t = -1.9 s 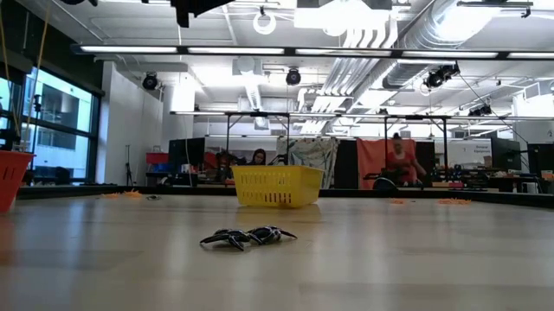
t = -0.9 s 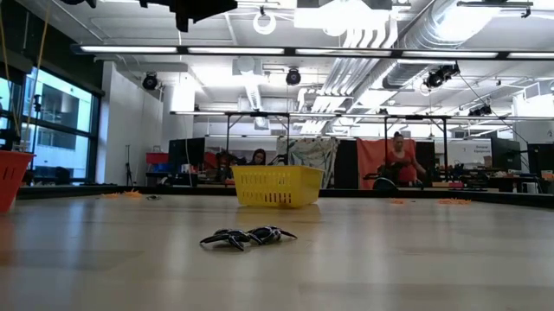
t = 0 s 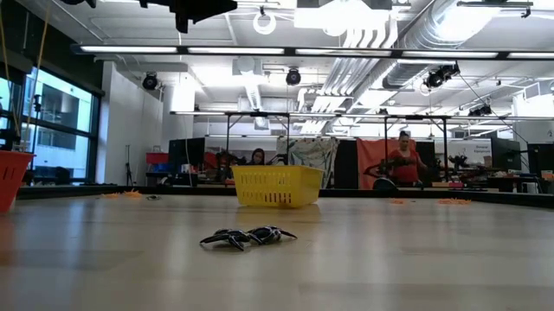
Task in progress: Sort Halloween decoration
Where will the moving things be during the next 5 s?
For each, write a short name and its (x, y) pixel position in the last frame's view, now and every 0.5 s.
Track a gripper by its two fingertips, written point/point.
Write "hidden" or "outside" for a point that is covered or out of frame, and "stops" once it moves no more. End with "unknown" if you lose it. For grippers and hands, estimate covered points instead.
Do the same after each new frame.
robot's left gripper: (237, 3)/outside (237, 4)/outside outside outside outside outside (234, 33)/(237, 19) (172, 129)/(186, 127) (153, 182)/(167, 184) (151, 196)/(166, 199) (152, 197)/(163, 199)
robot's right gripper: outside (336, 33)/(341, 51) outside outside outside outside outside (293, 5)/(293, 5) (296, 11)/(296, 11) stops

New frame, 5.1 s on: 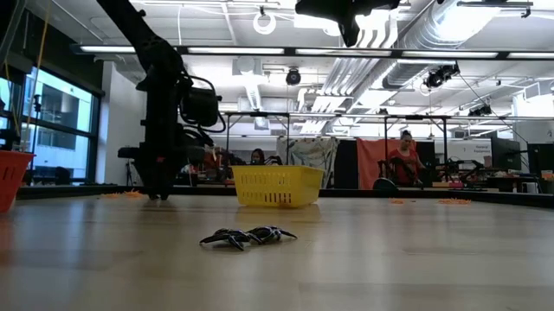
black toy spider: (155, 198) (155, 198) (155, 198) (155, 198) (156, 198) (156, 198) (161, 197) (170, 196) stops
robot's left gripper: (153, 198)/(162, 199) (160, 187)/(165, 187) (165, 173)/(170, 173) (150, 192)/(167, 191) (147, 202)/(166, 200) (149, 201)/(169, 201) (160, 200)/(166, 199) (166, 191)/(168, 190) (175, 166)/(175, 166) (177, 183)/(184, 182) (181, 189)/(183, 189)
robot's right gripper: (297, 10)/(297, 10) (297, 11)/(297, 11) (297, 11)/(297, 11) (302, 26)/(302, 26) stops

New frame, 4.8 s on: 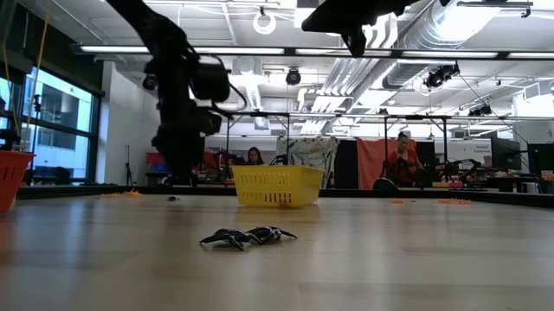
black toy spider: (173, 199) (173, 199) (169, 199) (124, 202) (124, 202) (124, 202) (124, 202) (125, 202) (131, 203) (153, 173) (186, 124)
robot's left gripper: (181, 179)/(187, 178) (179, 197)/(178, 198) (167, 204)/(167, 204) (167, 196)/(167, 196) (145, 180)/(145, 180) (132, 183)/(133, 182) (133, 187)/(121, 188) (130, 202)/(117, 205) (131, 210)/(120, 213) (148, 196)/(148, 196) (165, 181)/(165, 181)
robot's right gripper: (302, 27)/(302, 27) (303, 30)/(303, 30) (303, 31)/(303, 31) (303, 32)/(303, 32) (305, 36)/(305, 36) (306, 37)/(306, 37) (306, 37)/(306, 37) (306, 38)/(306, 38) stops

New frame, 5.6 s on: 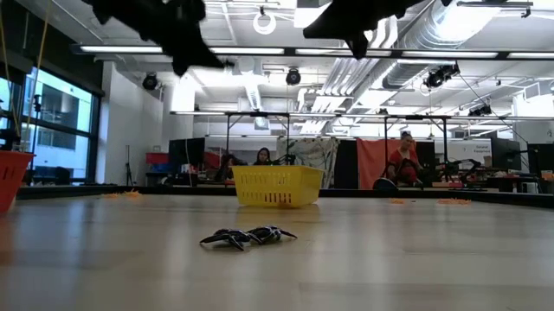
robot's left gripper: (224, 65)/(224, 65) outside outside outside outside outside outside (239, 22)/(239, 15) (214, 49)/(216, 38) (217, 56)/(220, 45) (218, 54)/(221, 42)
robot's right gripper: (304, 35)/(304, 35) outside outside outside outside outside outside outside outside outside outside

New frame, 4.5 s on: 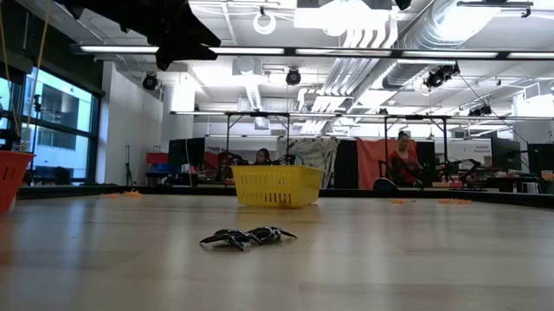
robot's left gripper: (217, 56)/(220, 45) (218, 54)/(221, 42) (217, 55)/(220, 42) (216, 57)/(219, 44) (216, 57)/(219, 44) (216, 58)/(219, 45) (216, 59)/(219, 46) (220, 46)/(222, 31) outside outside outside
robot's right gripper: outside outside outside outside outside outside outside outside (345, 24)/(320, 43) (324, 166)/(282, 167) (298, 236)/(261, 225)

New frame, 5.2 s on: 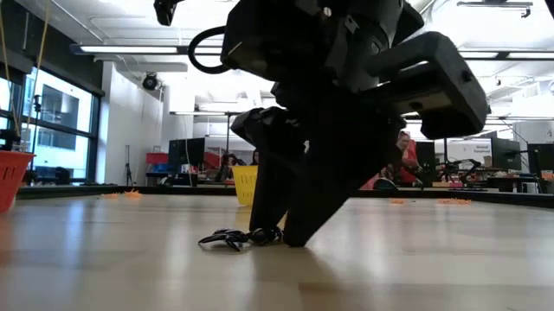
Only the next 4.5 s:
black toy spider: (268, 236) (264, 234) (325, 216) (350, 214) (355, 213) stops
robot's left gripper: outside outside outside (216, 1)/outside (217, 9)/outside (219, 15)/outside (218, 18)/(219, 1) stops
robot's right gripper: (288, 265)/(262, 253) (286, 262)/(278, 258) (332, 217)/(326, 215) (374, 167)/(369, 168) (359, 178)/(363, 187) (346, 177)/(358, 178) (344, 204)/(358, 200) (348, 227)/(364, 221) (338, 225)/(362, 223) (343, 227)/(362, 225)

